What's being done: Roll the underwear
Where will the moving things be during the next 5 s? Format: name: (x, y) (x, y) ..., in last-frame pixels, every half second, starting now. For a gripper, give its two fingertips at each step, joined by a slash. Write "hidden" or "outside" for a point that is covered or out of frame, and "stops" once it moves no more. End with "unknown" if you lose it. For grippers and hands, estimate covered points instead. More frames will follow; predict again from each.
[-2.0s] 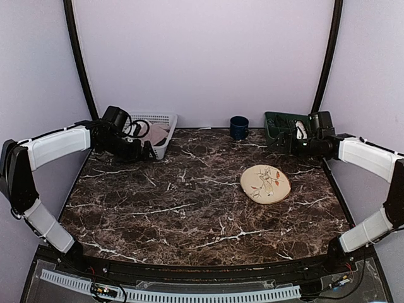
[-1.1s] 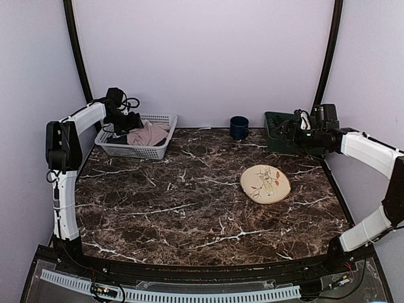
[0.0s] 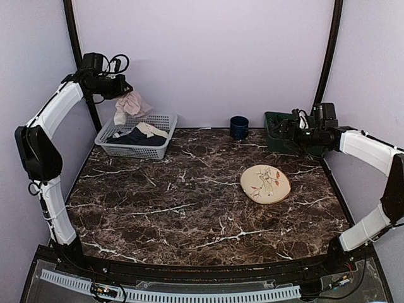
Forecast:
pink underwear with white waistband: (131, 106) (166, 132) (192, 182) (203, 203) (203, 203) (203, 203) (183, 193) (176, 200) (174, 204) (175, 203) (181, 172)
robot's left gripper: (132, 90)/(133, 90) (159, 114)/(159, 114) (186, 145)/(192, 150) (161, 165)/(176, 172) (170, 180)/(180, 181) (178, 189)/(179, 189) (180, 152)/(180, 152) (151, 165)/(151, 165) (136, 182)/(137, 182) (142, 175)/(143, 175) (143, 148)/(143, 148)
robot's right gripper: (270, 132)/(284, 144) (267, 132)/(279, 143) (261, 146)/(271, 156) (252, 165)/(263, 170) (222, 187)/(233, 187) (218, 195)/(228, 195) (207, 185)/(212, 184) (222, 182)/(233, 181) (201, 180)/(211, 181) (201, 182)/(201, 182) (214, 141)/(215, 141)

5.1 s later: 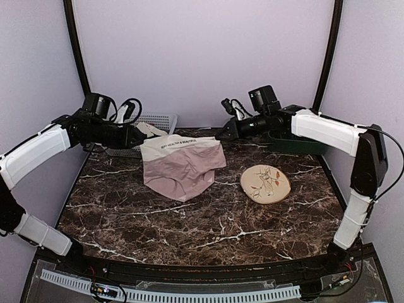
pink underwear with white waistband: (182, 165) (186, 160) (199, 197) (202, 206) (186, 209) (172, 210) stops
robot's left gripper: (142, 142)/(142, 142) (131, 118)/(132, 118) (126, 157)/(146, 156) (161, 204)/(174, 208) (161, 216)/(170, 218) (142, 189)/(155, 190) (142, 194)/(154, 195) (140, 193)/(153, 195) (139, 195)/(152, 197) stops
robot's right gripper: (216, 138)/(216, 138) (233, 120)/(233, 120) (227, 157)/(243, 159) (220, 194)/(229, 193) (221, 196)/(228, 195) (208, 184)/(215, 183) (201, 185)/(210, 185) (197, 182)/(197, 182) (179, 209)/(184, 206) (197, 175)/(203, 174) (189, 188)/(194, 188)

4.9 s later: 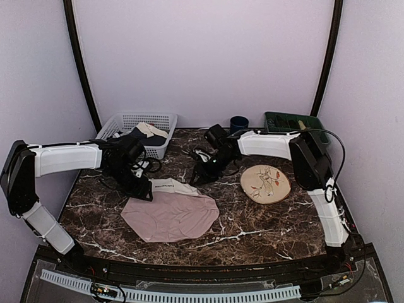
pink underwear with white waistband: (170, 211) (170, 211) (170, 210) (170, 210) (171, 209) (182, 134) (185, 137) (185, 171) (181, 222) (181, 234) (181, 234)
robot's left gripper: (139, 197)/(152, 200) (139, 198)/(151, 201) (129, 194)/(141, 193) (118, 208)/(130, 205) (126, 212)/(129, 211) (132, 129)/(133, 128) (134, 141)/(135, 140) (133, 144)/(134, 144) (124, 185)/(133, 181) (138, 205)/(148, 202) (151, 200)/(151, 200)
robot's right gripper: (191, 185)/(197, 185) (194, 186)/(194, 186) (215, 175)/(223, 178) (215, 207)/(224, 209) (214, 206)/(214, 206) (234, 121)/(234, 121) (235, 133)/(235, 133) (237, 141)/(237, 142) (238, 182)/(247, 186) (216, 205)/(227, 207) (217, 211)/(217, 211)

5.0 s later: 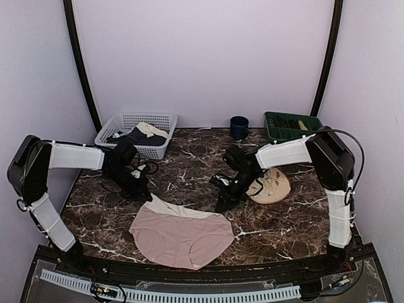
pink underwear with white waistband: (181, 234) (168, 213) (168, 213) (168, 213) (186, 205) (188, 205) (182, 203) (174, 202) (189, 211) (195, 215) (186, 206)
robot's left gripper: (151, 200)/(151, 200) (139, 165)/(147, 165) (143, 188)/(150, 189) (150, 207)/(157, 208) (141, 206)/(150, 208) (147, 207)/(155, 209) (131, 175)/(143, 176) (129, 177)/(142, 176) (149, 193)/(162, 195) (162, 202)/(170, 205) (158, 179)/(167, 182)
robot's right gripper: (217, 211)/(217, 211) (221, 168)/(231, 167) (210, 187)/(215, 186) (210, 196)/(211, 196) (226, 179)/(233, 176) (219, 187)/(224, 185) (217, 185)/(221, 184) (204, 197)/(206, 196) (229, 232)/(231, 231) (217, 188)/(222, 187) (221, 175)/(227, 175)

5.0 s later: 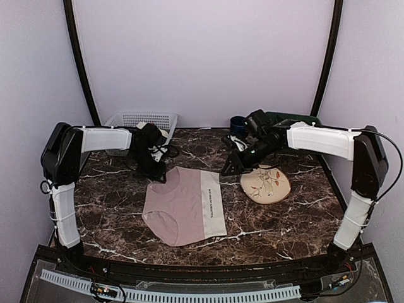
pink underwear with white waistband: (186, 206) (186, 206) (187, 213) (188, 213) (188, 213) (188, 213) (188, 213) (188, 213) (188, 211) (190, 208) (190, 217)
robot's left gripper: (157, 180)/(165, 182) (168, 212)/(175, 216) (165, 226)/(172, 230) (161, 168)/(173, 171) (180, 150)/(191, 159) (186, 165)/(192, 172) (184, 169)/(190, 176) (182, 173)/(185, 177) (183, 171)/(184, 171) (180, 169)/(180, 169) (176, 204)/(176, 205)
robot's right gripper: (222, 175)/(227, 174) (207, 201)/(211, 200) (212, 226)/(216, 225) (214, 162)/(223, 160) (212, 140)/(223, 140) (218, 174)/(225, 170) (219, 184)/(222, 181) (220, 183)/(221, 182) (222, 182)/(222, 182) (224, 172)/(224, 172) (225, 203)/(225, 202)

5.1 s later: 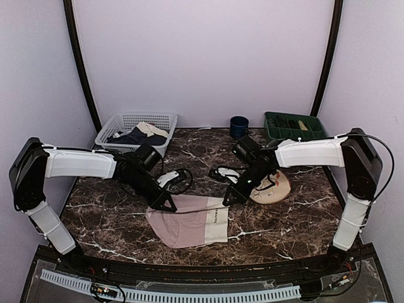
robot's left gripper: (174, 209)/(175, 210) (173, 216)/(173, 216) (174, 233)/(174, 234) (175, 236)/(176, 236) (174, 237)/(174, 237) (170, 230)/(172, 234) (168, 210)/(173, 213) (160, 208)/(163, 209) (149, 207)/(154, 209) (139, 165)/(155, 178) (147, 194)/(156, 217)
robot's right gripper: (224, 204)/(224, 204) (222, 215)/(222, 215) (225, 229)/(225, 229) (225, 229)/(225, 228) (224, 235)/(224, 235) (222, 232)/(225, 226) (211, 224)/(215, 220) (213, 219)/(217, 216) (214, 209)/(220, 205) (224, 165)/(239, 150) (220, 218)/(224, 201)

